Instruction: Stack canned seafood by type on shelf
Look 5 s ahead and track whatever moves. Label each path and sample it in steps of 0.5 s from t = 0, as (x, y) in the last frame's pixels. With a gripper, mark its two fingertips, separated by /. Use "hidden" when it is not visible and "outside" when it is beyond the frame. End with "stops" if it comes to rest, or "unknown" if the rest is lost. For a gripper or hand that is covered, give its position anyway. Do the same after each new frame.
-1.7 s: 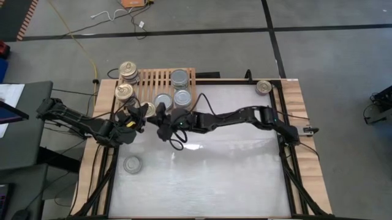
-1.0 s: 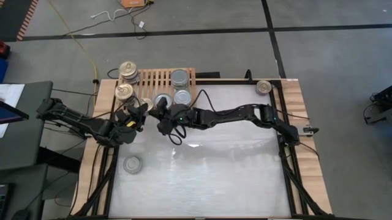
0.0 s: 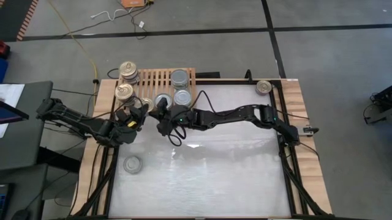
robot's left gripper: (148, 108)/(148, 104) (148, 108)/(148, 104) (148, 108)/(147, 103) (148, 108)/(147, 103) (149, 109)/(148, 104) (149, 110)/(147, 102) (151, 110)/(148, 102) (153, 115)/(150, 107) (155, 123)/(155, 116) (155, 126)/(157, 121) (149, 119)/(156, 121)
robot's right gripper: (149, 113)/(149, 112) (149, 113)/(149, 113) (149, 113)/(149, 113) (149, 113)/(149, 113) (149, 114)/(149, 113) (148, 116)/(148, 115) (150, 111)/(150, 111) (149, 112)/(149, 112) (154, 126)/(154, 126) (183, 135)/(183, 134) (211, 136)/(211, 135)

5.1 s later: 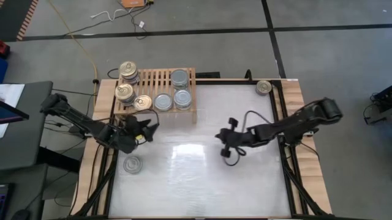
gold pull-tab can: (263, 88) (263, 88) (263, 88) (263, 88) (254, 97) (232, 118) (212, 147) (204, 162) stops
robot's left gripper: (152, 120)/(159, 123) (169, 138)/(175, 147) (177, 150)/(182, 161) (179, 150)/(184, 163) (179, 150)/(184, 162) (179, 150)/(184, 162) (179, 150)/(184, 162) (179, 149)/(184, 161) (179, 149)/(185, 160) (187, 156)/(193, 168) (189, 156)/(197, 167)
robot's right gripper: (215, 136)/(215, 135) (228, 119)/(229, 118) (257, 85)/(258, 85) (259, 83)/(259, 83) (261, 90)/(261, 90) (240, 111)/(241, 111) (208, 153)/(208, 152) (203, 156)/(203, 155) (230, 149)/(230, 149) (229, 149)/(229, 149) (224, 148)/(225, 147)

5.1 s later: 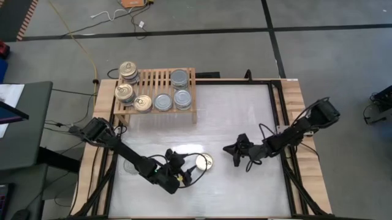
robot's left gripper: (189, 155)/(197, 166) (189, 152)/(197, 162) (190, 154)/(198, 164) (190, 154)/(197, 163) (190, 154)/(198, 163) (190, 154)/(198, 162) (190, 158)/(199, 164) (188, 159)/(197, 163) (193, 161)/(202, 164) (194, 164)/(202, 165) (204, 168)/(211, 167)
robot's right gripper: (223, 149)/(224, 148) (219, 153)/(219, 152) (216, 155)/(217, 153) (211, 156)/(213, 151) (210, 159)/(213, 154) (208, 158)/(210, 155) (208, 158)/(210, 156) (209, 158)/(210, 156) (210, 157)/(210, 157) stops

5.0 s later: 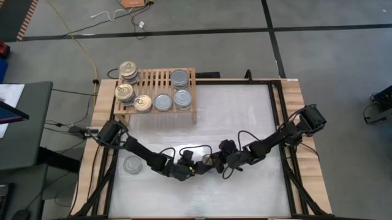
gold pull-tab can: (209, 163) (209, 163) (208, 166) (206, 165) (184, 139) (158, 105) (150, 108) (147, 107) (145, 105) (144, 102) (142, 100)
robot's left gripper: (204, 168)/(211, 168) (204, 165)/(211, 165) (205, 163)/(210, 163) (206, 162)/(210, 162) (185, 134)/(189, 135) (155, 100)/(158, 99) (147, 107)/(150, 104) (145, 106)/(147, 103) (142, 102)/(144, 98) (140, 99)/(143, 95) (139, 98)/(143, 94)
robot's right gripper: (212, 156)/(212, 156) (213, 159)/(213, 158) (214, 161)/(214, 161) (225, 154)/(225, 153) (230, 151)/(232, 149) stops

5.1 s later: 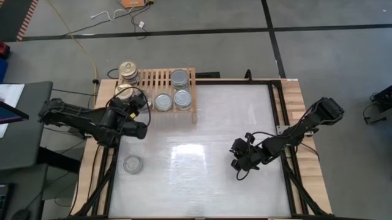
robot's left gripper: (139, 97)/(142, 93) (139, 96)/(143, 92) (139, 99)/(145, 94) (142, 103)/(146, 96) (147, 103)/(149, 95) (147, 107)/(150, 99) (147, 108)/(151, 100) (144, 102)/(147, 94) stops
robot's right gripper: (229, 151)/(231, 148) (230, 151)/(231, 148) (229, 151)/(231, 148) (229, 151)/(231, 148) (229, 151)/(231, 148) (229, 151)/(230, 149) (229, 151)/(230, 149) (229, 151)/(230, 149) (219, 153)/(220, 151) (187, 144)/(187, 143) (153, 125)/(153, 125)

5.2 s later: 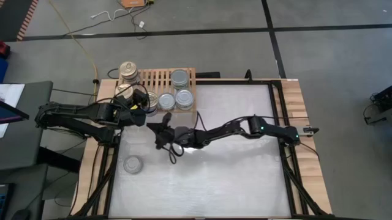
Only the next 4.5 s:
gold pull-tab can: (140, 97) (140, 97) (140, 98) (141, 98) (142, 98) (143, 98) (143, 98) (143, 98) (143, 98) (158, 99)
robot's right gripper: (147, 123)/(147, 123) (147, 119)/(147, 119) (147, 115)/(147, 115) (146, 112)/(146, 112) (146, 115)/(146, 115) (145, 114)/(145, 113) (146, 112)/(146, 112) (146, 110)/(146, 110) (147, 111)/(147, 111) (148, 114)/(148, 113)

